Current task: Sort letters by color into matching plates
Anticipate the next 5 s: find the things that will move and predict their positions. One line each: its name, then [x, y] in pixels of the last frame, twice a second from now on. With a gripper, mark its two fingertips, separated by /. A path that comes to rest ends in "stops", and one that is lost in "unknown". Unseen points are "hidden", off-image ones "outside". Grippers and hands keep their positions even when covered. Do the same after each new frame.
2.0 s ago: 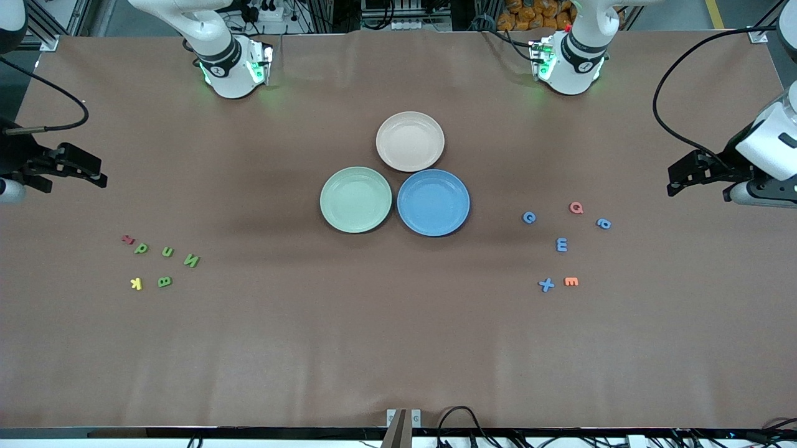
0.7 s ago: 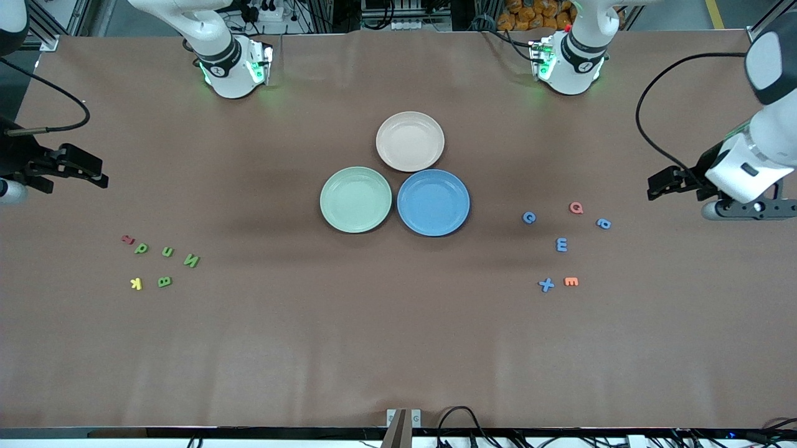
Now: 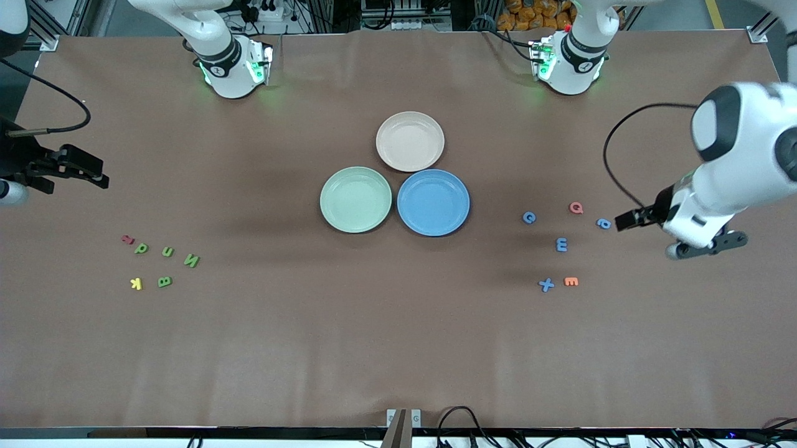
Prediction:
robot's left gripper: [620, 227]/[659, 218] [591, 256]/[626, 243] [581, 278]/[612, 262] [571, 296]/[599, 276] [547, 302]/[574, 284] [536, 301]/[562, 283] [531, 297]/[556, 279] [529, 294]/[554, 276] [535, 299]/[560, 279] stops

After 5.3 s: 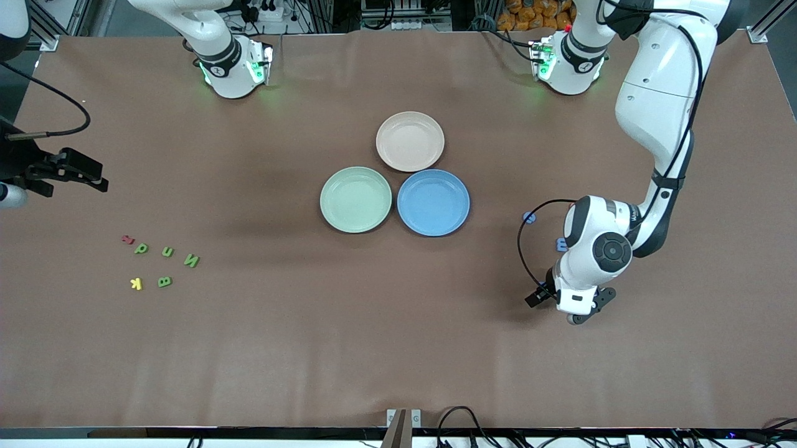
robot's left gripper: [532, 300]/[556, 281] [531, 297]/[555, 278] [532, 295]/[551, 281] [535, 291]/[544, 284] [530, 294]/[539, 287] [486, 272]/[496, 265] [452, 242]/[462, 235] [433, 220]/[444, 214] [429, 211]/[439, 205] [418, 211]/[444, 197] [446, 213]/[478, 203]
robot's right gripper: [55, 192]/[105, 187] [55, 192]/[105, 187] [55, 192]/[105, 187] [55, 192]/[105, 187] [52, 194]/[103, 190] [75, 238]/[121, 235] [131, 267]/[167, 269] [163, 274]/[193, 281] [169, 267]/[198, 274] [171, 262]/[200, 270] [175, 260]/[202, 268]

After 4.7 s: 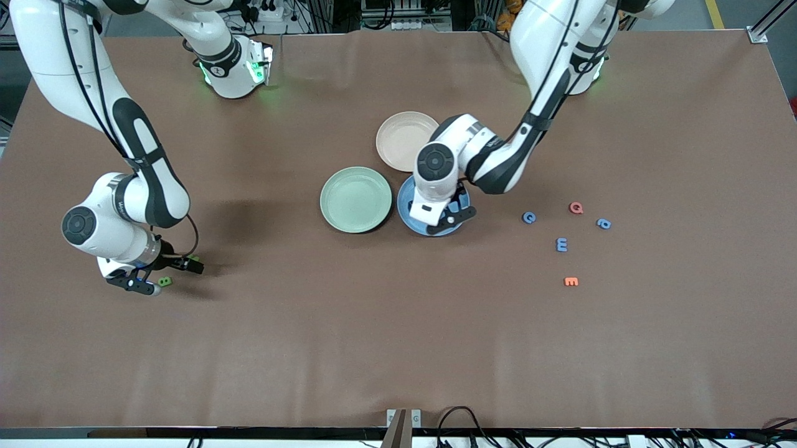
robot's left gripper: [422, 211]/[451, 198] [462, 212]/[494, 203] [496, 222]/[527, 212] [562, 241]/[591, 226] [596, 235]/[624, 216] [612, 229]/[636, 208] [611, 227]/[628, 204] [601, 233]/[614, 208] [601, 238]/[611, 213] [598, 241]/[608, 216] [600, 239]/[606, 225]
robot's right gripper: [173, 262]/[200, 270] [176, 258]/[203, 266] [177, 258]/[203, 265] [179, 256]/[204, 264] [188, 258]/[198, 261] [188, 258]/[198, 261] [195, 258]/[206, 259] [243, 256]/[254, 254] [289, 240]/[300, 236] [324, 218]/[334, 212] [336, 208]/[345, 202]

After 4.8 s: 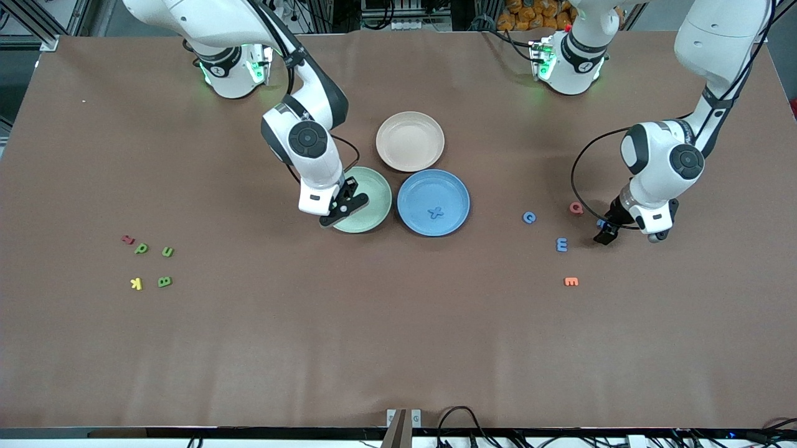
blue lowercase letter g: [603, 224] [602, 227] [601, 230] [593, 234] [574, 241] hidden hidden hidden hidden hidden hidden
robot's left gripper: [598, 241]/[607, 218] [602, 237]/[605, 229] [603, 238]/[606, 230] [596, 243]/[601, 236] [573, 245]/[580, 239] [526, 232]/[534, 226] [493, 220]/[500, 214] [472, 204]/[480, 198] [454, 198]/[462, 192] [446, 207]/[456, 199] [438, 215]/[464, 196]
robot's right gripper: [333, 210]/[343, 204] [337, 207]/[350, 199] [333, 211]/[360, 192] [297, 229]/[328, 214] [233, 250]/[269, 241] [171, 258]/[209, 257] [142, 256]/[176, 262] [137, 260]/[168, 268] [143, 258]/[171, 268] [148, 252]/[175, 263] [155, 247]/[182, 257]

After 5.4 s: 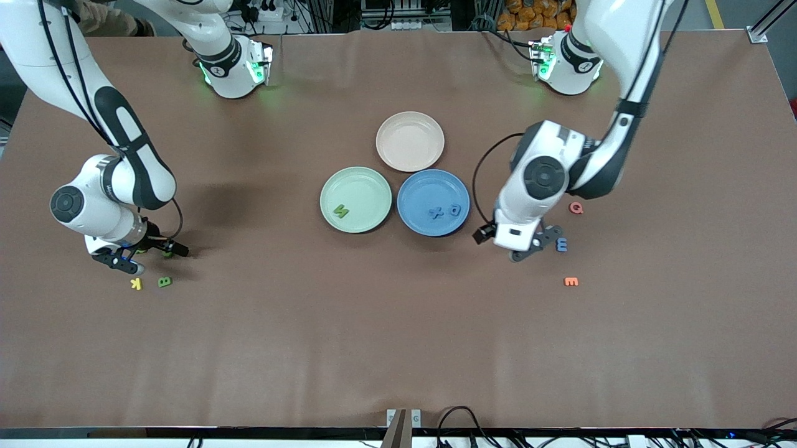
green letter U: [167, 251] [167, 251] [167, 252] [171, 255] [181, 256] [224, 250] [276, 231] hidden hidden [348, 200] [349, 200]
robot's left gripper: [482, 238]/[511, 220] [523, 243]/[554, 229] [536, 235]/[567, 223] [529, 229]/[558, 213] [526, 226]/[549, 206] [530, 221]/[549, 198] [526, 216]/[543, 192] [518, 220]/[530, 195] [524, 229]/[535, 203] [524, 232]/[535, 207] [524, 230]/[532, 214]
robot's right gripper: [159, 243]/[185, 253] [163, 244]/[180, 251] [165, 246]/[176, 250] [168, 248]/[176, 251] [178, 251]/[186, 254] [221, 248]/[229, 250] [275, 231]/[284, 233] [315, 203]/[324, 204] [333, 192]/[343, 192] [327, 190]/[356, 192] [295, 209]/[327, 215]

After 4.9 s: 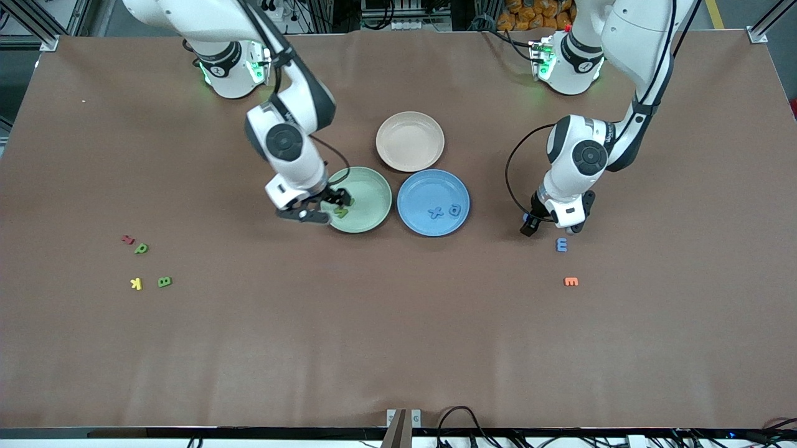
round blue letter G: [529, 218] [527, 221] [525, 227] hidden hidden hidden hidden hidden [420, 204] stops
robot's left gripper: [524, 231]/[533, 210] [525, 229]/[530, 219] [525, 234]/[530, 225] [504, 238]/[512, 229] [462, 229]/[471, 220] [427, 209]/[436, 202] [414, 207]/[429, 197] [435, 221]/[464, 207] [494, 238]/[526, 226] [534, 239]/[568, 234] [549, 234]/[582, 235]
robot's right gripper: [308, 202]/[340, 206] [257, 226]/[287, 234] [205, 238]/[234, 248] [171, 241]/[198, 255] [151, 252]/[175, 269] [148, 266]/[169, 284] [152, 270]/[172, 289] [154, 273]/[175, 290] [156, 275]/[175, 291] [158, 279]/[172, 290] [159, 277]/[171, 287]

